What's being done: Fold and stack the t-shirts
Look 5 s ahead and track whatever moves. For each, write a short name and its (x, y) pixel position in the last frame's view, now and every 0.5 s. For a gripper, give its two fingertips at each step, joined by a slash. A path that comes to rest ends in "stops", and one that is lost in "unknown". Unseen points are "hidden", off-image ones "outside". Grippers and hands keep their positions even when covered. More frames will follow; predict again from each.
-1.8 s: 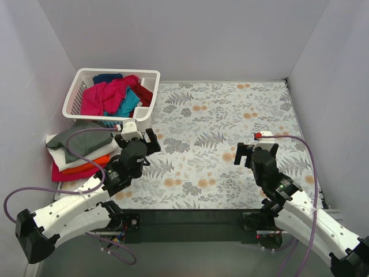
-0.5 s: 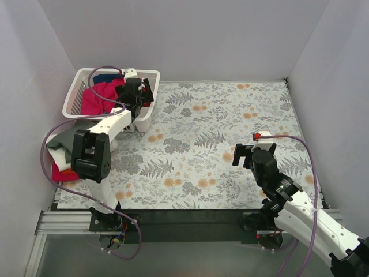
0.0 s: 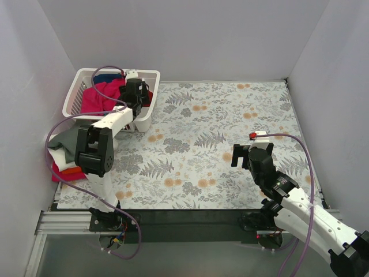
teal t-shirt: hidden hidden hidden (149, 84) (186, 93) (198, 150) (199, 154) (199, 155) (199, 154) (200, 146) (201, 140)
robot's left gripper: (129, 100)/(143, 97) (134, 100)/(137, 99) (128, 85)/(131, 85) (144, 41)/(146, 41) (175, 63)/(176, 65) (174, 129)/(184, 128) (194, 132)/(205, 134) (200, 135)/(210, 138) (200, 140)/(202, 141) (174, 100)/(176, 100) (148, 146)/(160, 142)
robot's right gripper: (234, 153)/(257, 152) (234, 152)/(256, 151) (233, 153)/(256, 151) (232, 152)/(255, 151) (233, 151)/(255, 150) (232, 152)/(254, 152) (231, 154)/(253, 154) (229, 151)/(249, 152) (232, 153)/(234, 153) (252, 117)/(254, 118) (248, 137)/(266, 138)

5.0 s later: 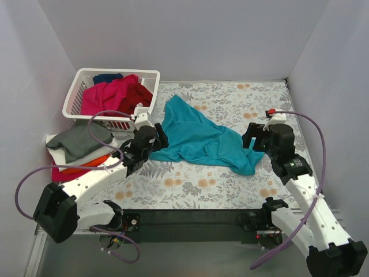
teal t-shirt: (201, 140) (201, 140) (201, 140) (201, 140) (200, 140) (200, 140) (200, 140) (201, 140) (205, 135) (214, 126) (226, 132)
robot's left gripper: (154, 140)/(167, 137) (144, 148)/(158, 144) (137, 157)/(151, 151) (136, 155)/(149, 149) (141, 152)/(145, 150) (140, 153)/(143, 152) (141, 155)/(144, 154) (141, 156)/(143, 155) (140, 149)/(142, 148) (138, 112)/(141, 111) (125, 98)/(127, 98)
robot's right gripper: (243, 136)/(261, 137) (236, 144)/(252, 144) (233, 144)/(249, 143) (232, 145)/(248, 144) (231, 148)/(247, 147) (224, 144)/(239, 142) (221, 137)/(230, 136) (221, 135)/(223, 135) (233, 124)/(235, 123) (258, 98)/(260, 97) (315, 90)/(319, 89)

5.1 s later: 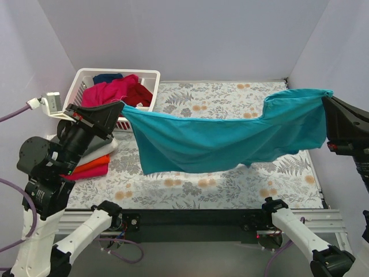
teal t-shirt: (228, 135) (228, 159) (230, 88) (214, 96) (211, 107) (211, 109) (211, 110) (210, 114) (208, 119) stops
robot's left gripper: (122, 100)/(124, 101) (162, 97)/(164, 96) (165, 55)/(167, 55) (158, 105)/(163, 105) (160, 130)/(174, 130) (177, 123)/(191, 122) (178, 131)/(192, 131) (173, 138)/(187, 137) (164, 148)/(178, 147) (140, 159)/(153, 153) (140, 157)/(154, 151)
robot's right gripper: (323, 93)/(327, 91) (268, 73)/(270, 73) (270, 27)/(272, 26) (258, 105)/(261, 103) (254, 127)/(273, 123) (239, 127)/(254, 125) (232, 143)/(243, 143) (233, 150)/(244, 149) (231, 157)/(242, 156) stops

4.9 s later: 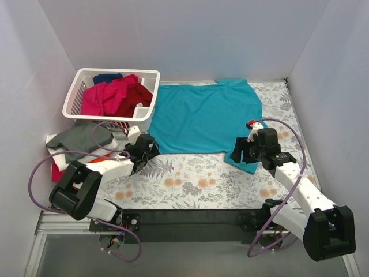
robot's left gripper: (142, 155)/(154, 149) (147, 152)/(149, 151) (145, 153)/(147, 152) (146, 153)/(148, 152) (147, 154)/(149, 153) (147, 154)/(149, 153) (147, 151)/(149, 150) (147, 157)/(149, 156) (147, 145)/(149, 144) (148, 131)/(150, 130) (148, 127)/(151, 126)
robot's right gripper: (231, 156)/(242, 155) (236, 153)/(251, 153) (242, 160)/(258, 164) (243, 169)/(258, 175) (248, 169)/(256, 172) (251, 172)/(252, 173) (254, 163)/(256, 163) (260, 164)/(261, 165) (258, 154)/(260, 155) (258, 134)/(259, 134) (255, 125)/(257, 125)

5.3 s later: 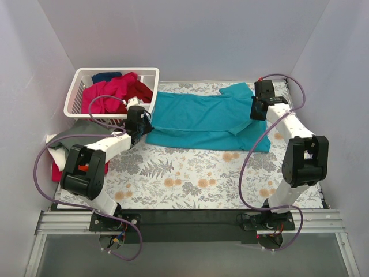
teal t-shirt: (210, 119) (210, 118) (210, 118) (210, 120) (209, 125) (208, 133) (208, 143) (207, 144) (205, 144) stops
robot's left gripper: (149, 125)/(151, 124) (150, 124)/(152, 123) (149, 124)/(161, 119) (172, 132)/(183, 129) (169, 139)/(180, 136) (164, 153)/(175, 150) (162, 162)/(173, 160) (174, 156)/(187, 155) (188, 163)/(201, 164) (183, 165)/(197, 165) (183, 165)/(196, 165)
robot's right gripper: (256, 118)/(258, 118) (253, 115)/(255, 115) (249, 114)/(262, 116) (243, 139)/(255, 140) (242, 146)/(253, 148) (239, 158)/(250, 161) (246, 157)/(256, 160) (236, 162)/(246, 163) (227, 159)/(236, 159) (220, 138)/(230, 138) (228, 146)/(238, 146)

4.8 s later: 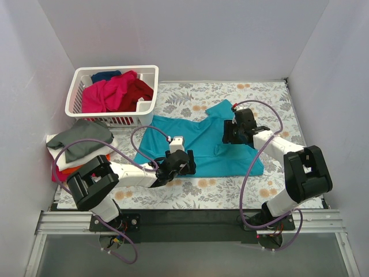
teal t-shirt: (201, 145) (205, 147) (208, 149) (210, 151) (210, 151) (210, 151) (210, 151) (210, 151) (210, 151) (211, 152) (217, 158)
robot's left gripper: (182, 165)/(195, 165) (185, 166)/(198, 166) (192, 171)/(205, 172) (195, 173)/(208, 174) (196, 172)/(210, 175) (195, 173)/(209, 176) (195, 174)/(209, 176) (194, 174)/(208, 176) (195, 169)/(210, 171) (191, 168)/(206, 170) (191, 172)/(205, 173)
robot's right gripper: (223, 140)/(233, 140) (234, 148)/(243, 149) (243, 149)/(253, 151) (243, 147)/(255, 149) (236, 157)/(246, 157) (227, 155)/(236, 154) (223, 154)/(232, 152) (223, 143)/(235, 142) (231, 140)/(243, 140) (235, 143)/(247, 144) (239, 148)/(251, 150)

